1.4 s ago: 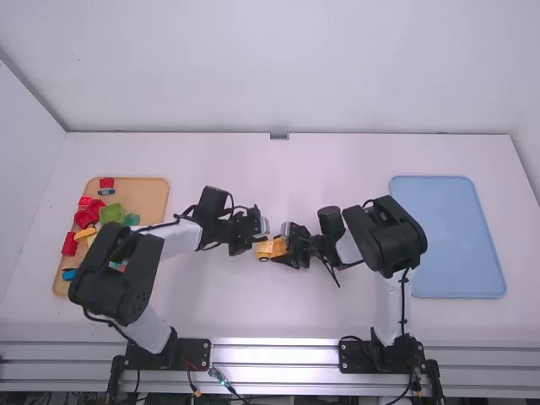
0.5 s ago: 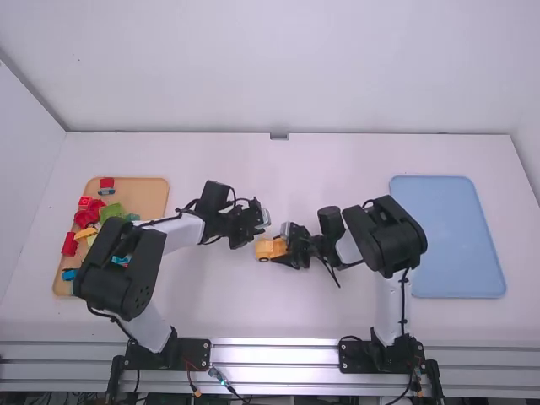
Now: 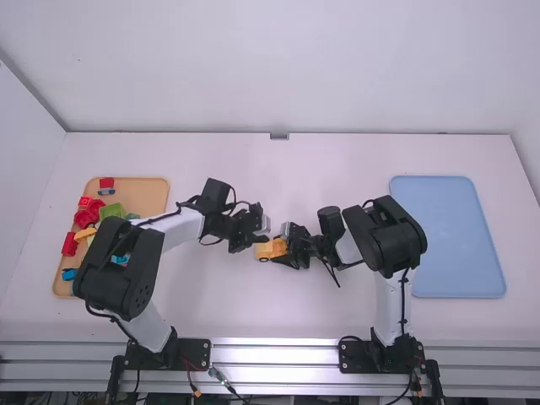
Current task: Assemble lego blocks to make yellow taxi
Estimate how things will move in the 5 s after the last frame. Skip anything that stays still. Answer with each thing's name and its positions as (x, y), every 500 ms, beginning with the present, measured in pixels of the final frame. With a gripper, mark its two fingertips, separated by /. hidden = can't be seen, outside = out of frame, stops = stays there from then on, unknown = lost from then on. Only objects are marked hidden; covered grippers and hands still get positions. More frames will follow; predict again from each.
robot's left gripper: (268, 240)/(268, 240) (268, 243)/(268, 243) (269, 250)/(269, 250) (269, 249)/(269, 249) (262, 244)/(262, 244) (261, 243)/(261, 243) (262, 243)/(262, 243) (262, 242)/(262, 242) (267, 244)/(267, 244) (269, 244)/(269, 244) (266, 223)/(267, 228)

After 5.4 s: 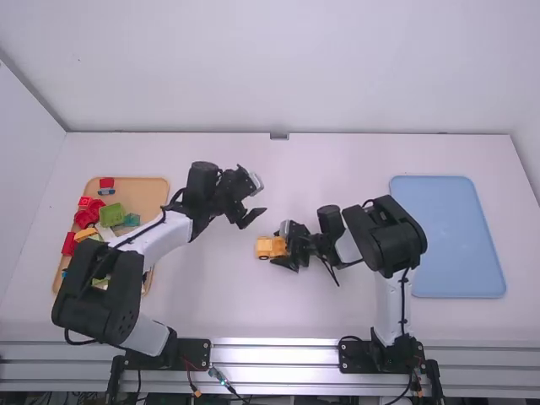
robot's left gripper: (248, 181)/(265, 209) (220, 176)/(250, 189) (182, 191)/(217, 190) (130, 204)/(160, 184) (139, 216)/(163, 190) (137, 233)/(156, 208) (139, 241)/(148, 217) (144, 245)/(150, 227) (146, 248)/(152, 232) (148, 248)/(153, 233) (144, 250)/(148, 236)
robot's right gripper: (271, 260)/(275, 234) (275, 264)/(283, 236) (287, 244)/(300, 212) (293, 227)/(309, 196) (292, 223)/(309, 193) stops

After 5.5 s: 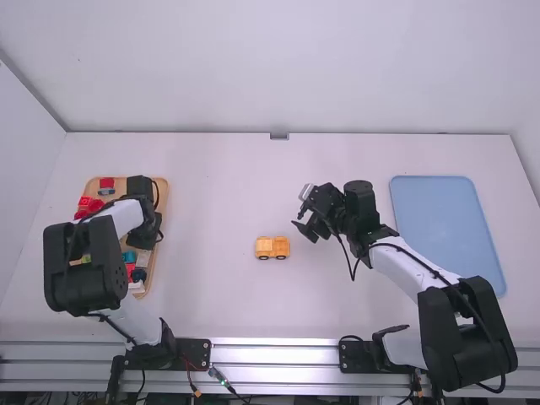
robot's left gripper: (143, 245)/(148, 231) (148, 239)/(154, 224) (148, 239)/(153, 226) (144, 245)/(151, 228) (144, 242)/(151, 224) (146, 241)/(155, 225) (150, 239)/(156, 228) (151, 238)/(155, 230) (150, 242)/(154, 233) (142, 220)/(147, 212) (182, 181)/(190, 178)
robot's right gripper: (293, 221)/(310, 191) (293, 221)/(310, 191) (293, 221)/(310, 191) (293, 221)/(310, 191) (293, 221)/(310, 191) (293, 221)/(310, 191) (293, 221)/(310, 191) (293, 221)/(310, 191) (293, 221)/(310, 191) (290, 213)/(311, 186) (284, 195)/(303, 172)

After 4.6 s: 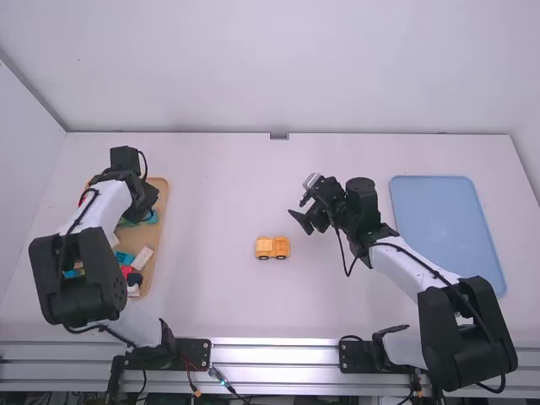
yellow sloped lego block: hidden (189, 175) (232, 190) (254, 194) (256, 192) (256, 192) (256, 192) (260, 188) (268, 180) (278, 182) (302, 208)
robot's left gripper: (141, 211)/(147, 203) (200, 182)/(208, 181) (247, 197)/(252, 204) (256, 195)/(259, 202) (259, 194)/(261, 201) (259, 195)/(261, 203) (259, 195)/(261, 203) (259, 192)/(262, 206) (245, 179)/(262, 197) (209, 180)/(238, 179) (192, 169)/(223, 165)
robot's right gripper: (289, 209)/(311, 183) (282, 192)/(297, 168) (264, 201)/(259, 178) (265, 203)/(257, 182) (262, 201)/(256, 183) (259, 197)/(256, 187) (256, 197)/(254, 189) (256, 197)/(254, 189) (266, 181)/(266, 174) (273, 179)/(277, 177) (293, 204)/(301, 200)

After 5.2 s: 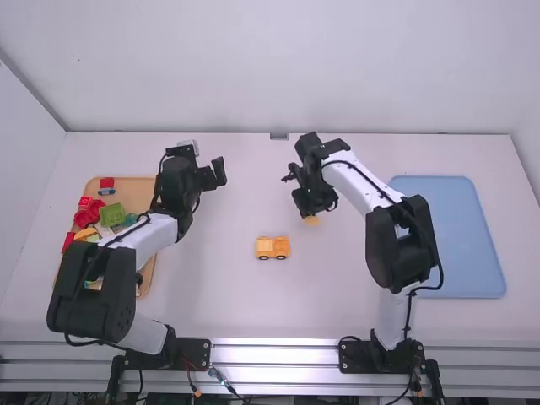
yellow sloped lego block: (311, 219) (320, 242) (325, 240) (318, 240) (311, 239) (310, 243) stops
robot's left gripper: (190, 164)/(221, 159) (190, 164)/(221, 159) (191, 169)/(221, 163) (191, 170)/(221, 164) (191, 172)/(221, 165) stops
robot's right gripper: (303, 215)/(312, 211) (313, 238)/(323, 238) (323, 236)/(331, 242) (318, 236)/(322, 245) (314, 234)/(318, 243) (312, 239)/(316, 248) (312, 239)/(316, 247) (313, 239)/(317, 250) (309, 232)/(319, 258) (313, 224)/(325, 252) (312, 212)/(333, 238)

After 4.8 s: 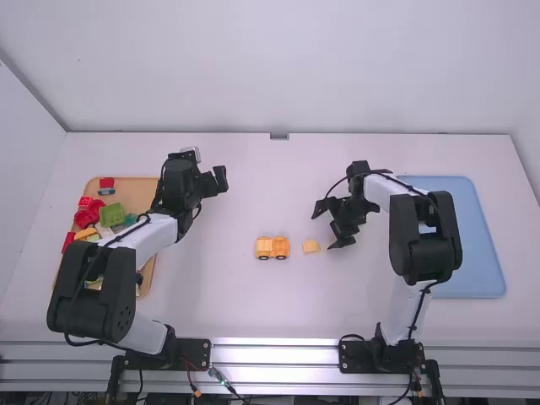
robot's left gripper: (194, 174)/(224, 168) (194, 174)/(224, 168) (193, 176)/(223, 170) (190, 178)/(222, 177) (218, 173)/(244, 191) (222, 173)/(246, 192) (249, 191)/(257, 224) (258, 198)/(261, 231) (264, 201)/(266, 235) stops
robot's right gripper: (313, 219)/(328, 247) (297, 192)/(329, 203) (298, 185)/(328, 173) (290, 207)/(301, 180) (300, 220)/(297, 190) (309, 228)/(310, 195) (303, 242)/(305, 208) (300, 250)/(300, 217) (309, 257)/(310, 226) (307, 254)/(305, 226) (308, 248)/(306, 230)

